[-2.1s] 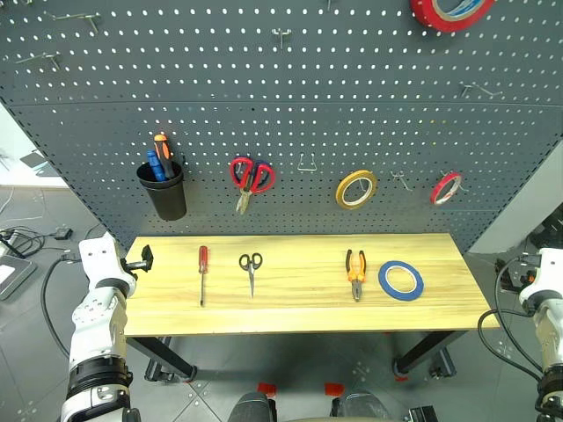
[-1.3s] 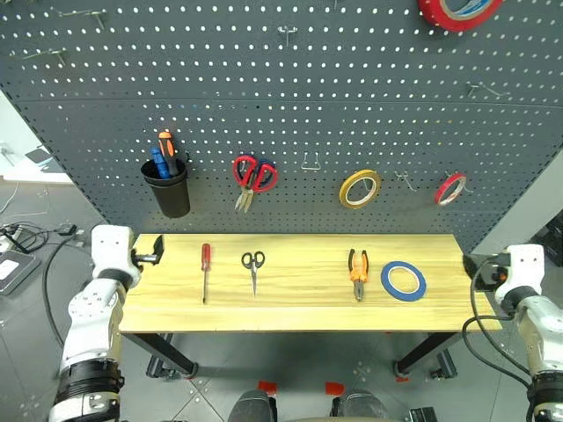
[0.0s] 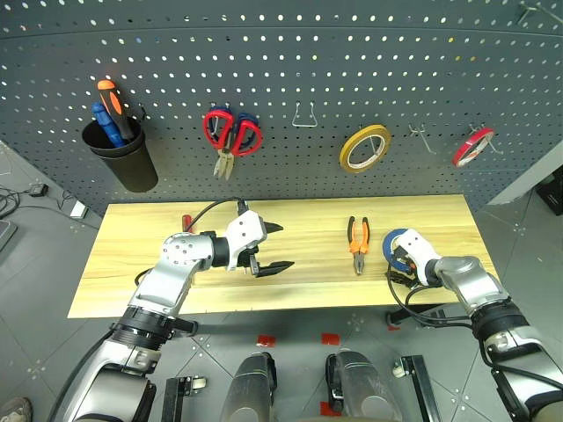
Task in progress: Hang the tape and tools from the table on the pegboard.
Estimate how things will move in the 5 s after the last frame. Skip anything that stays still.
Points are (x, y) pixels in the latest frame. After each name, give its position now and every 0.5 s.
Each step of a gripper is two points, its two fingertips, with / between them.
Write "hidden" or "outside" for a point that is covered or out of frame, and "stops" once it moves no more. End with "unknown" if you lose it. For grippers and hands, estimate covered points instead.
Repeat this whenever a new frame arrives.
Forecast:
blue tape roll: (406, 251) (409, 252) (428, 190) (412, 147) (409, 147) (414, 148) (404, 148) (402, 148) (404, 147) (409, 149) (420, 149)
orange-handled pliers: (358, 244) (359, 244) (355, 242) (355, 243) hidden hidden hidden (347, 237) (327, 200) (268, 47) (284, 39)
red-handled screwdriver: (189, 244) (191, 244) (186, 244) (185, 245) hidden (182, 247) (179, 248) (178, 248) (179, 245) (187, 241) (191, 239)
left gripper: (295, 262)/(284, 229) (305, 261)/(294, 227) (321, 206)/(296, 175) (322, 193)/(296, 163) (291, 210)/(269, 180) (264, 234)/(249, 202) (259, 244)/(248, 211) (257, 244)/(245, 212) (252, 232)/(231, 203) (232, 191)/(195, 170) (253, 180)/(216, 158)
right gripper: (388, 273)/(406, 253) (394, 267)/(404, 260) (398, 214)/(408, 208) (388, 173)/(399, 167) (358, 192)/(386, 180) (337, 222)/(372, 217) (333, 237)/(366, 233) (339, 241)/(359, 238) (323, 215)/(336, 212) (265, 91)/(280, 87) (279, 79)/(293, 75)

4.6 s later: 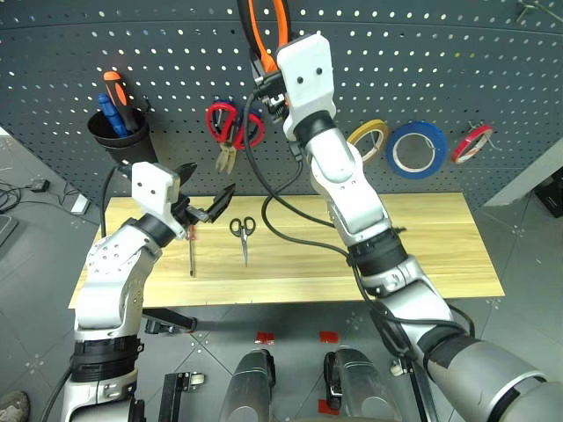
blue tape roll: (416, 150) (420, 148) (425, 146) stops
orange-handled pliers: (267, 37) (288, 40) (304, 44) (304, 58) (313, 80) (315, 91) stops
small black-handled scissors: (244, 236) (244, 235) (244, 234) (245, 232) (245, 232) (244, 231) (246, 228) (247, 215) (249, 202) (232, 156) (226, 134)
left gripper: (236, 184)/(197, 163) (257, 179)/(221, 157) (274, 175)/(239, 153) (270, 177)/(235, 157) (261, 193)/(224, 181) (246, 226)/(209, 224) (251, 241)/(221, 239) (247, 227)/(228, 224) (243, 212)/(235, 210) (226, 177)/(221, 174) (221, 156)/(215, 154)
right gripper: (262, 80)/(277, 75) (283, 79)/(297, 75) (299, 80)/(312, 77) (299, 93)/(312, 88) (304, 122)/(328, 115) (294, 197)/(325, 176) (282, 268)/(301, 235) (287, 262)/(307, 231) (292, 257)/(312, 227) (292, 231)/(315, 199) (289, 193)/(317, 159)

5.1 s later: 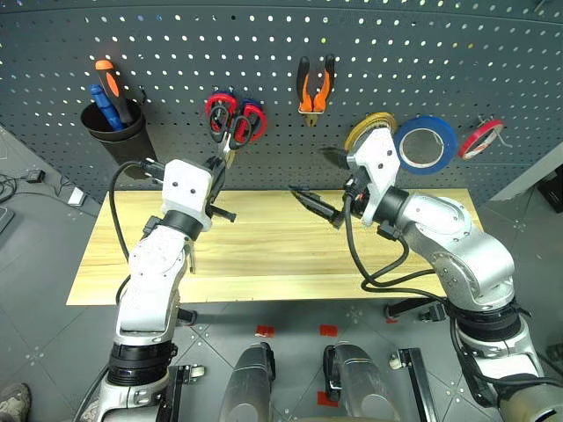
blue tape roll: (424, 145) (423, 144) (418, 143) (419, 143) (420, 139) (418, 137) (422, 139) (424, 141) (422, 145) (418, 147) (412, 156)
orange-handled pliers: (315, 90) (314, 90) (308, 90) (309, 90) (307, 84) (305, 81) (309, 82) (313, 84) (314, 90) (311, 93) (309, 106)
small black-handled scissors: (228, 137) (230, 138) (226, 135) (227, 130) (223, 125) (220, 122) (223, 122) (227, 123) (229, 128) (228, 131) (232, 141)
red-handled screwdriver: (190, 235) (190, 235) (186, 236) (187, 234) (184, 232) (180, 223) (178, 199) (149, 131) (93, 49) (90, 62) (118, 101)
left gripper: (223, 159)/(217, 156) (225, 159)/(219, 156) (211, 203)/(187, 200) (196, 225)/(161, 224) (193, 221)/(162, 222) (187, 218)/(170, 218) (185, 199)/(171, 197) (157, 139)/(144, 138) (103, 56)/(85, 53) (96, 53)/(67, 48) (129, 107)/(93, 103)
right gripper: (289, 186)/(318, 149) (282, 178)/(312, 135) (283, 196)/(315, 164) (260, 213)/(294, 188) (244, 215)/(276, 188) (248, 213)/(277, 182) (253, 210)/(279, 169) (254, 198)/(280, 153) (251, 180)/(279, 134) (246, 173)/(274, 127) (273, 191)/(303, 155)

